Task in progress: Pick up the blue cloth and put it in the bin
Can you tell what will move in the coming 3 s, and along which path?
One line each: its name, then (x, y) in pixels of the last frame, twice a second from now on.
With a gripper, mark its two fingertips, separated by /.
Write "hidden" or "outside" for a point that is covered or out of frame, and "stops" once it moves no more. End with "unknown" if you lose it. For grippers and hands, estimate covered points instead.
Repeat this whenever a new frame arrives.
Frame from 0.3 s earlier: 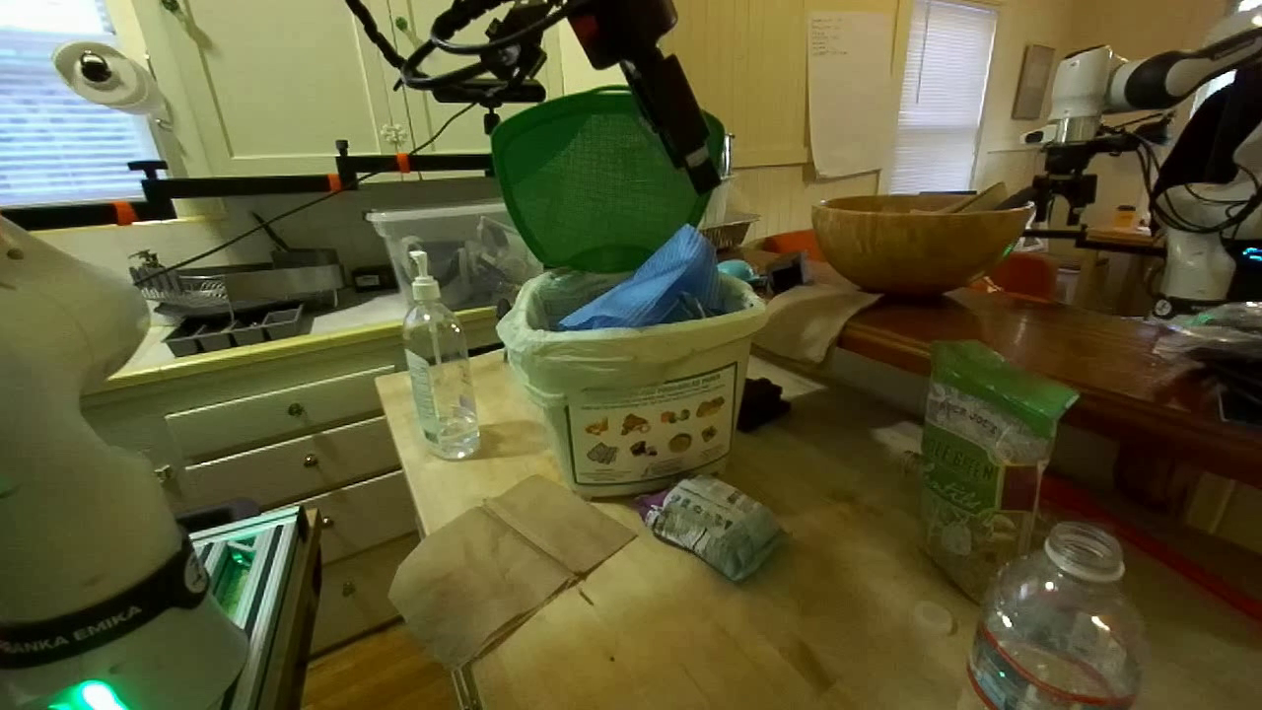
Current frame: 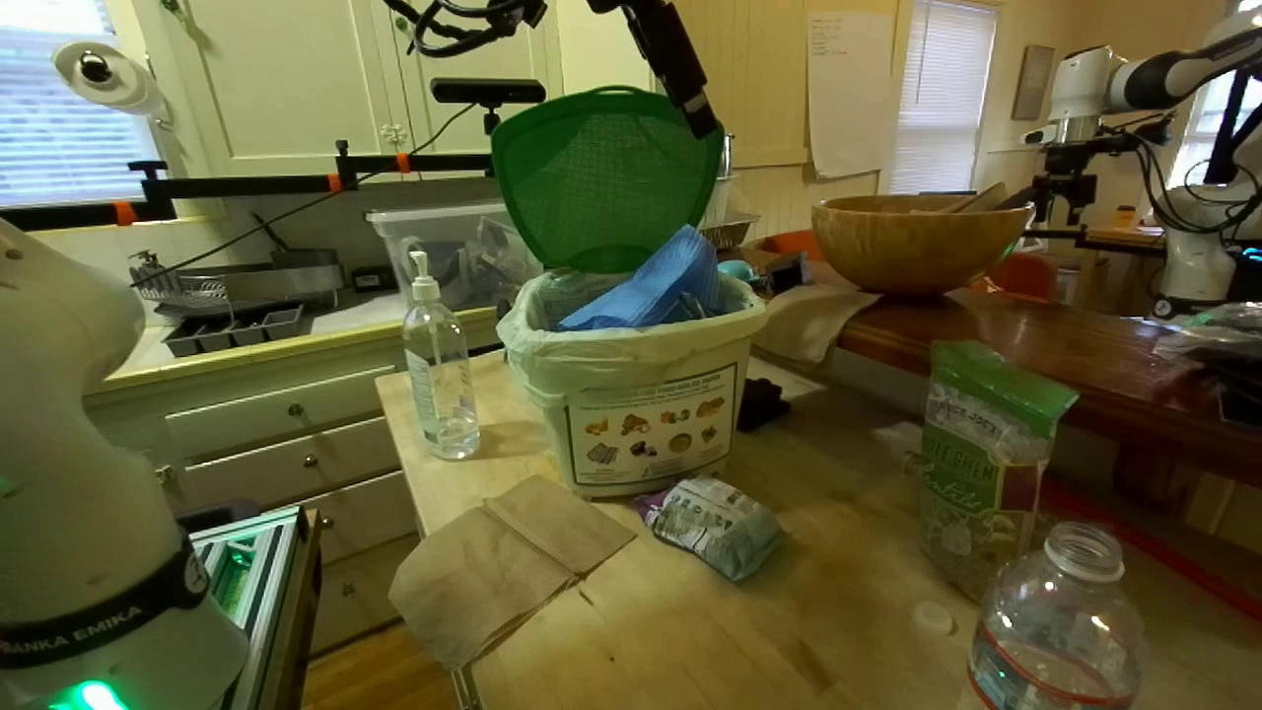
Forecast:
green bin lid: (607, 179) (607, 179) (607, 179) (609, 180) (613, 184) (626, 221) (639, 310)
gripper: (708, 134)/(686, 107) (664, 102)/(642, 64) (626, 121)/(606, 79) (620, 159)/(601, 120) (632, 165)/(613, 140) (639, 177)/(623, 166) (629, 189)/(617, 192)

